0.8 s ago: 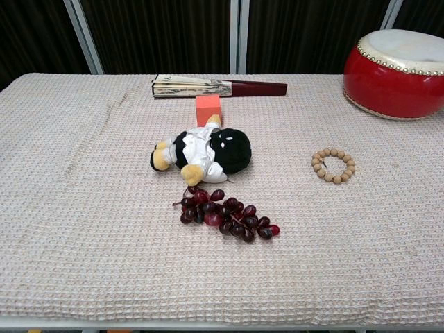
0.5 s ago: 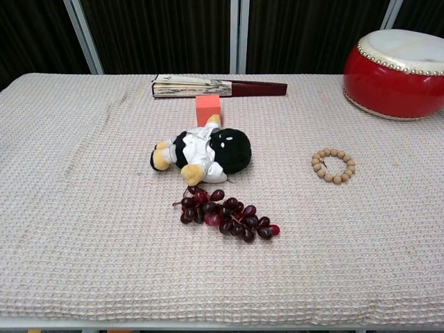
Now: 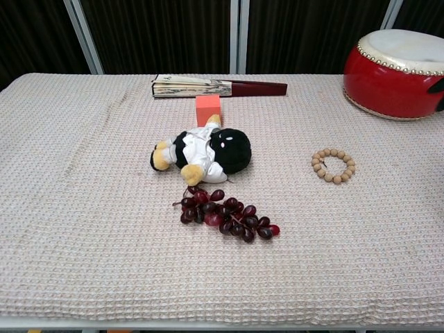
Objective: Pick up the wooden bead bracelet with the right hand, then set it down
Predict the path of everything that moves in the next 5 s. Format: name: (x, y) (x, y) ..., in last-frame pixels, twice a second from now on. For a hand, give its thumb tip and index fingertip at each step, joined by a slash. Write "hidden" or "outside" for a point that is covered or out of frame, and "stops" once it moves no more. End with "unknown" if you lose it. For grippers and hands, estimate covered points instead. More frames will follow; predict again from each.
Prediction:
wooden bead bracelet: (334, 166) (334, 166) (334, 166) (334, 164) (321, 144) (342, 127) (341, 112) (345, 98) (367, 88) (378, 83) (379, 81)
black and silver robot hand: (443, 139)/(436, 110) (362, 171)/(334, 146) (351, 178)/(333, 166) (348, 174)/(342, 169) (339, 143)/(335, 136) (362, 121)/(352, 119) (394, 70)/(340, 96) (413, 32)/(343, 77) (410, 36)/(380, 72) (407, 51)/(404, 72) (410, 57)/(408, 71)

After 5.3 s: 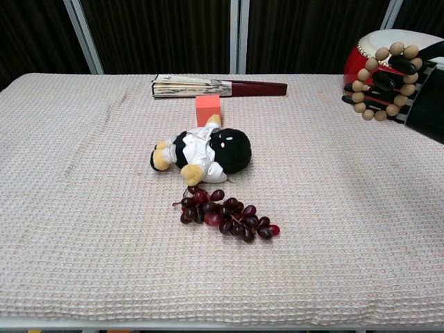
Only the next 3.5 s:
wooden bead bracelet: (386, 81) (386, 83) (379, 74) (381, 74) (373, 77) (375, 81) (357, 135) (341, 164)
black and silver robot hand: (415, 57)/(413, 70) (420, 35)/(408, 70) (412, 62)/(414, 68) (408, 65)/(410, 68) (407, 58)/(376, 58) (416, 51)/(371, 64) (387, 114)/(368, 111) outside

